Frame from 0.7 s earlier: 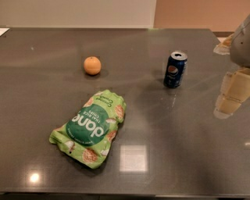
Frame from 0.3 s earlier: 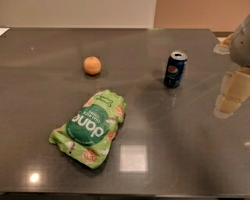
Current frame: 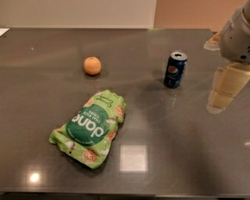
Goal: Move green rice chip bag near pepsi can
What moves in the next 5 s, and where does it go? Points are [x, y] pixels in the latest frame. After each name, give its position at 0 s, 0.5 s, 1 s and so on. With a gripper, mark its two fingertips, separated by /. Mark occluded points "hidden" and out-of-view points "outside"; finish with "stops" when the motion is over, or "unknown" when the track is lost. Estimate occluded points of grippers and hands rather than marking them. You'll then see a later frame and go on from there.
robot gripper: [213, 111]/[206, 47] [193, 106]/[180, 43] [175, 103]/[158, 42] [157, 102]/[136, 42] [142, 105]/[117, 47] [133, 113]/[102, 59] [124, 120]/[88, 72] [124, 125]/[84, 80] [123, 128]/[80, 87] [122, 130]/[78, 92] [118, 129]/[80, 100]

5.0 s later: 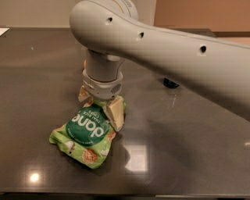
green rice chip bag: [91, 127] [90, 126] [96, 119] [107, 111] [122, 102] [139, 99] [155, 96] [169, 93] [180, 91] [185, 90] [186, 91]
robot gripper: [118, 129]/[80, 100] [112, 125]/[86, 104] [114, 117]/[96, 99] [124, 110]/[110, 90] [139, 103]/[128, 82] [154, 101]/[145, 80] [169, 98]/[161, 78] [182, 96]/[176, 76] [191, 95]/[186, 75] [196, 95]/[191, 73] [197, 98]/[191, 69]

